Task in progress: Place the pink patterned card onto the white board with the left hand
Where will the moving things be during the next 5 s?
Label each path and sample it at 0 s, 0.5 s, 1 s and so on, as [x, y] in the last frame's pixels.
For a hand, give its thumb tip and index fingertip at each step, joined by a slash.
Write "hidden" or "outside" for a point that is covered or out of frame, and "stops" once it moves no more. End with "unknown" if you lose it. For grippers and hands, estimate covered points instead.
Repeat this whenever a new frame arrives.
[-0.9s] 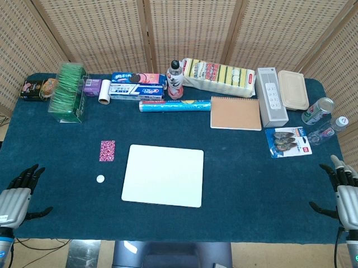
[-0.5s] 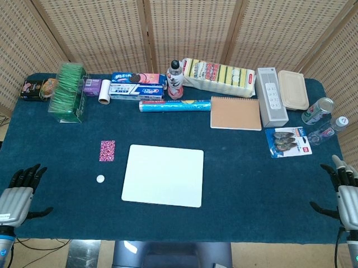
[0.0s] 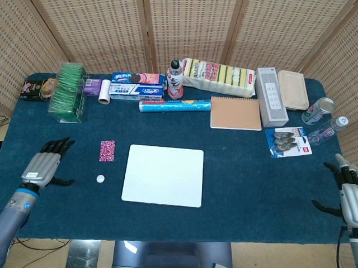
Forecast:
pink patterned card: [107, 151] [107, 151] [107, 151] [107, 151] [107, 151] [107, 151] [107, 151] [112, 151] [128, 157] [147, 165] [154, 168]
left hand: [75, 181]/[75, 141] [97, 167]/[97, 130] [107, 161]/[107, 127] [109, 162]/[107, 131] [109, 163]/[107, 136] [109, 163]/[106, 139] [108, 163]/[106, 140] [112, 163]/[110, 141] [127, 169]/[127, 147] [145, 178]/[147, 154] [149, 181]/[152, 149]

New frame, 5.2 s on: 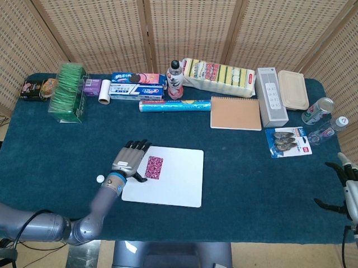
small white round magnet: [100, 179] [100, 179] [100, 179] [100, 179] [100, 179] [101, 179] [115, 176] [138, 172] [147, 168] stops
left hand: [147, 180]/[151, 143] [117, 179]/[119, 151] [104, 184]/[106, 162] [103, 185]/[103, 167] [102, 184]/[101, 173] [103, 184]/[101, 175] [117, 181]/[114, 171] [140, 177]/[138, 167] [148, 173]/[146, 164] [150, 173]/[152, 151] [125, 176]/[129, 139]

